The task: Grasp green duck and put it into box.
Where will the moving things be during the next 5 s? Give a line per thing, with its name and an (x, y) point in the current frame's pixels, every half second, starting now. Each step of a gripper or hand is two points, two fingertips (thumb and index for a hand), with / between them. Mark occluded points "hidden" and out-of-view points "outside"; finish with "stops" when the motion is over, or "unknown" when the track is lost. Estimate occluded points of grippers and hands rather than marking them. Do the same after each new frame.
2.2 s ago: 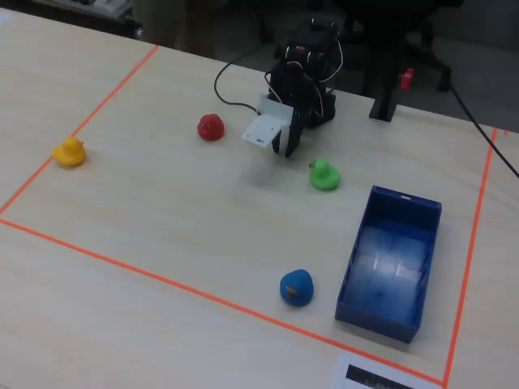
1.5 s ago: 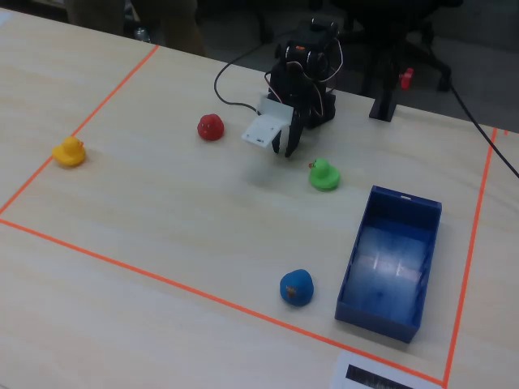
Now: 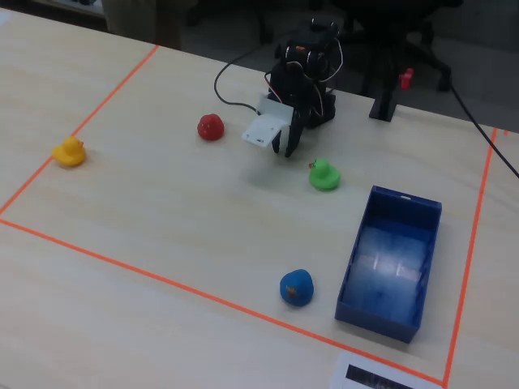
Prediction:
gripper: (279, 155)/(284, 157) (279, 155)/(284, 157) (279, 155)/(284, 157) (279, 155)/(284, 157) (279, 155)/(284, 157) (279, 155)/(284, 157) (273, 147)/(281, 150) (295, 133)/(315, 140) (304, 151)/(324, 159) (309, 160)/(328, 168) (309, 170)/(328, 178)

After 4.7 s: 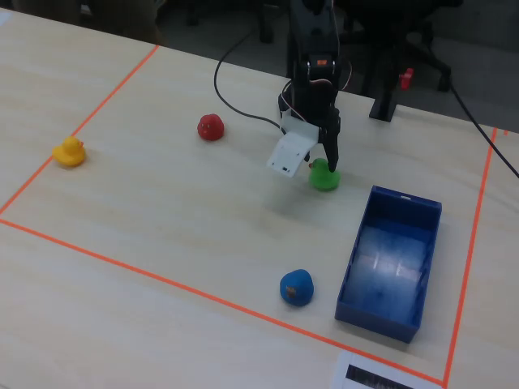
green rubber duck: (324, 175) (324, 175) (321, 160) (355, 172) (392, 200) (398, 215) (392, 222) (388, 228) stops
human hand: outside outside outside outside outside outside outside outside (14, 24)/(6, 35) (10, 28)/(1, 34) (5, 32)/(1, 53)
gripper: (309, 164)/(328, 173) (309, 171)/(325, 178) (306, 164)/(311, 167) (343, 165)/(348, 167) (382, 208)/(388, 210) (392, 213)/(421, 220) (294, 149)/(294, 149) (261, 134)/(261, 134) (268, 158)/(268, 158) (274, 155)/(274, 155) (275, 152)/(275, 152)

